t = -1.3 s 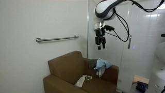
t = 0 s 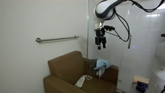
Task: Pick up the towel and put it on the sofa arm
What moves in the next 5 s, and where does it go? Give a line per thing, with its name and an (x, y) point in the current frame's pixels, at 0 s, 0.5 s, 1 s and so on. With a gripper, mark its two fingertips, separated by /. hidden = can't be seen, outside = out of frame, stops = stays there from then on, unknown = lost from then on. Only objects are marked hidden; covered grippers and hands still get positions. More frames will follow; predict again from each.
gripper: (105, 48)/(100, 50) (106, 28)/(99, 28) (106, 28)/(98, 27) (106, 28)/(98, 27) (106, 28)/(98, 27) (104, 28)/(97, 28) (101, 37)/(95, 36) (99, 42)/(93, 42) (99, 45)/(93, 45) (100, 54)/(95, 54) (101, 57)/(95, 57)

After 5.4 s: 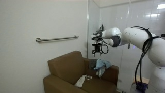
gray towel: (94, 64) (94, 64) (94, 64) (94, 65) (94, 64) (94, 64) (90, 63) (87, 61) (86, 60) (87, 62) (89, 64)
light blue cloth: (103, 64) (103, 64) (103, 64) (103, 65) (102, 65) (102, 65) (99, 66) (98, 73) (97, 79) stops
gripper: (101, 57)/(95, 57) (99, 55)/(94, 54) (98, 56)/(93, 56) (97, 64)/(94, 62) (97, 63)/(94, 62) (96, 63)/(95, 62) (91, 60)/(90, 60) (88, 59)/(87, 59) (87, 57)/(86, 56) (88, 59)/(87, 59) (90, 61)/(89, 61)

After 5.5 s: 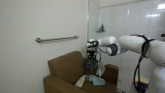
gray towel: (91, 64) (91, 70) (92, 76) (92, 77) (91, 75) (92, 73) (92, 75) (90, 80) (86, 80) (82, 80) (79, 78)
gripper: (93, 61)/(92, 61) (92, 68)/(90, 68) (94, 79)/(93, 79) (95, 81)/(94, 81) (93, 77)/(93, 77) (93, 70)/(93, 70) (95, 73)/(95, 73) (92, 81)/(92, 81) (86, 77)/(86, 77) (84, 78)/(84, 78) (82, 76)/(82, 76)

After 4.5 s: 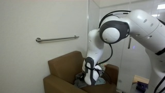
gray towel: (82, 80) (78, 78) (71, 77) (64, 77) (57, 77) (58, 81) (59, 82) (60, 83) stops
gripper: (84, 78)/(84, 78) (81, 76)/(81, 76) (80, 68)/(79, 68) (74, 68)/(74, 68) (61, 73)/(61, 73) (61, 78)/(61, 78) (63, 81)/(63, 81) (63, 82)/(61, 82) (65, 81)/(59, 82) (72, 76)/(63, 77) (83, 73)/(74, 73)

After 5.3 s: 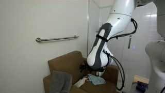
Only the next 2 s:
gripper: (89, 73)/(81, 72) (93, 70)/(85, 69) (96, 64)/(89, 65) (94, 67)/(88, 70) (92, 66)/(87, 72)

